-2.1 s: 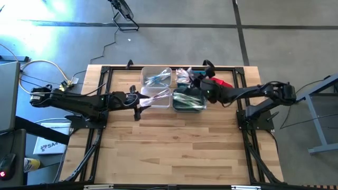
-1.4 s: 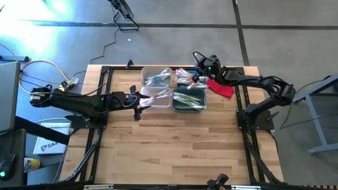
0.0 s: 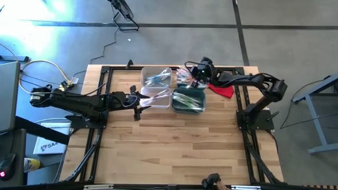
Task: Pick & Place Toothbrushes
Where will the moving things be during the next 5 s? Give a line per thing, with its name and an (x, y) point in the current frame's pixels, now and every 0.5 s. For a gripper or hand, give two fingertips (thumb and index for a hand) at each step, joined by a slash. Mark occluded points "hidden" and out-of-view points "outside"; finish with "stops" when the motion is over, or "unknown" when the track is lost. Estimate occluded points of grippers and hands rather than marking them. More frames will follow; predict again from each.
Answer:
robot's left gripper: (150, 97)/(151, 106) (150, 97)/(151, 105) (150, 98)/(151, 106) (150, 99)/(152, 107) (150, 99)/(152, 107) (151, 98)/(152, 106) (152, 102)/(152, 104) (152, 103)/(152, 103) (147, 101)/(147, 101) (134, 98)/(134, 98) (128, 99)/(128, 99)
robot's right gripper: (192, 72)/(194, 69) (190, 78)/(191, 75) (186, 91)/(186, 91) (183, 100)/(183, 100) (183, 98)/(183, 98) (183, 98)/(183, 98) (183, 98)/(183, 98) (183, 100)/(183, 100) (183, 100)/(183, 100) (185, 97)/(185, 97) (188, 96)/(188, 96)

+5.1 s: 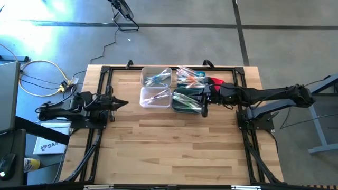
robot's left gripper: (128, 102)/(128, 102) (133, 109)/(133, 109) stops
robot's right gripper: (189, 96)/(189, 96) (190, 96)/(190, 96) (191, 96)/(191, 96) (200, 91)/(200, 91) (209, 94)/(209, 94) (214, 97)/(214, 97) (218, 98)/(218, 98) (219, 99)/(219, 99) (214, 103)/(214, 103) (213, 110)/(213, 110) (212, 110)/(212, 110)

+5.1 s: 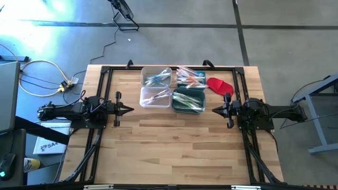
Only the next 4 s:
hand on the left: outside outside outside outside outside outside (0, 180)/(3, 172) (0, 172)/(4, 164) (0, 164)/(5, 156)

